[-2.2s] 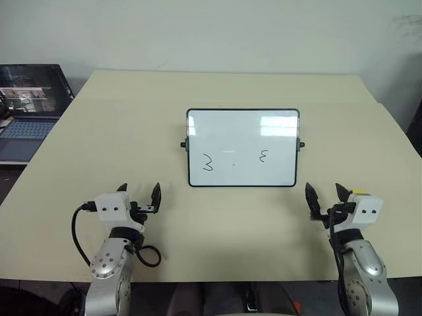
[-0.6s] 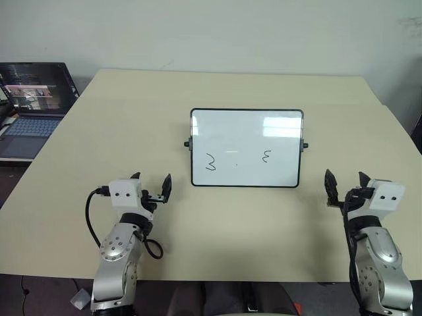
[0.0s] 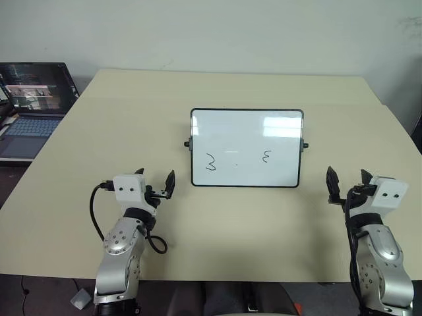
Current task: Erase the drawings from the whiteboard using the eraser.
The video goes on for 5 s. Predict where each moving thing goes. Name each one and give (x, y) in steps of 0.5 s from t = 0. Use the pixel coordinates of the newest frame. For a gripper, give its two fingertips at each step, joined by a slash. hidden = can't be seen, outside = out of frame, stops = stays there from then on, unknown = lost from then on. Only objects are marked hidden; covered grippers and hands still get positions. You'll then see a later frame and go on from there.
yellow and black eraser: hidden hidden hidden (362, 205) (362, 205) (362, 205) (362, 205) (362, 205) (362, 205) (363, 203) (335, 163)
left gripper: (144, 168)/(173, 170) (144, 169)/(173, 170) (139, 148)/(167, 151) (143, 132)/(168, 141) (145, 132)/(166, 145) (142, 135)/(158, 151) (140, 137)/(154, 154) (139, 138)/(154, 156) stops
right gripper: (329, 166)/(361, 169) (328, 166)/(359, 169) (332, 160)/(364, 163) (341, 152)/(374, 155) (351, 161)/(383, 164) (358, 181)/(390, 182) (357, 193)/(389, 192) (352, 194)/(384, 193) (351, 197)/(378, 194) (353, 199)/(371, 196) (325, 164)/(343, 157)

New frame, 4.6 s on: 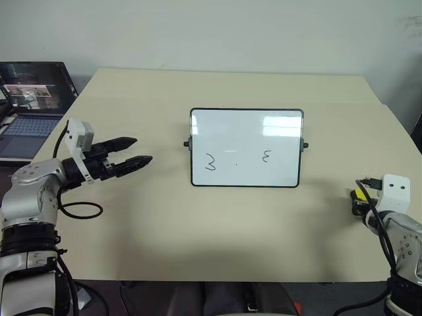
yellow and black eraser: (363, 203) (328, 152) (263, 139) (217, 149) (207, 148) (211, 148) (213, 158) (215, 165) (217, 156) hidden hidden
left gripper: (137, 140)/(152, 157) (138, 140)/(153, 158) (140, 138)/(155, 156) (141, 142)/(155, 162) (140, 147)/(154, 166) (137, 146)/(152, 166) stops
right gripper: (353, 199)/(371, 196) (318, 155)/(337, 148) (255, 145)/(268, 133) (212, 154)/(218, 140) (206, 156)/(207, 141) (209, 156)/(210, 141) (212, 166)/(212, 151) (215, 172)/(213, 157) (216, 162)/(215, 146) (215, 169)/(212, 154) (213, 183)/(210, 169)

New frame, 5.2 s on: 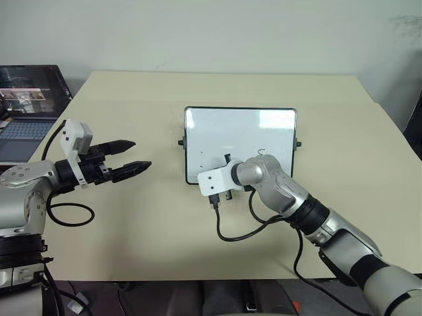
yellow and black eraser: hidden hidden hidden (231, 163) (236, 173) (259, 165) (307, 132) (362, 86) (366, 85) (303, 117) (268, 135)
left gripper: (136, 143)/(152, 163) (136, 140)/(153, 160) (138, 140)/(154, 159) (141, 139)/(156, 159) (142, 138)/(157, 158) (142, 136)/(157, 156) (145, 136)/(159, 156) (150, 136)/(162, 157) (152, 136)/(164, 157) (156, 137)/(167, 159) (159, 138)/(170, 160)
right gripper: (210, 184)/(207, 170) (208, 155)/(206, 140) (212, 146)/(211, 132) (227, 165)/(225, 151) (234, 180)/(233, 165) (257, 172)/(260, 158) (302, 138)/(312, 125) (351, 92)/(371, 81) (356, 92)/(375, 81) (296, 123)/(310, 111) (264, 141)/(274, 129)

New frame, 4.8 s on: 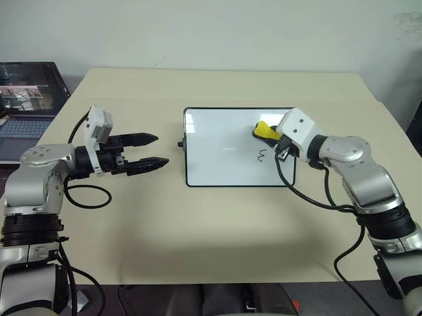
yellow and black eraser: (267, 133) (270, 139) (273, 146) (269, 167) (268, 171) (284, 173) (309, 184) (329, 190) (338, 188) (345, 182) (351, 179)
right gripper: (262, 139)/(273, 126) (266, 145)/(274, 132) (270, 153)/(276, 139) (267, 174)/(271, 160) (265, 178)/(270, 164) (281, 178)/(288, 166) (304, 188)/(316, 177) (323, 192)/(338, 184) (331, 189)/(347, 182) (339, 183)/(354, 176) (345, 181)/(360, 173)

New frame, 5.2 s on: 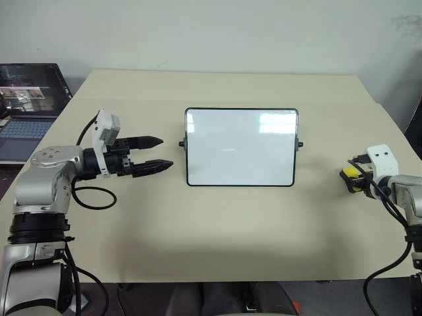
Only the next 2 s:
left gripper: (164, 141)/(173, 163) (163, 140)/(174, 161) (107, 114)/(138, 125) (126, 163)/(158, 167) (125, 172)/(156, 169)
right gripper: (347, 181)/(361, 173) (339, 179)/(363, 165) (311, 166)/(337, 159) (311, 178)/(338, 180) (311, 178)/(341, 180)

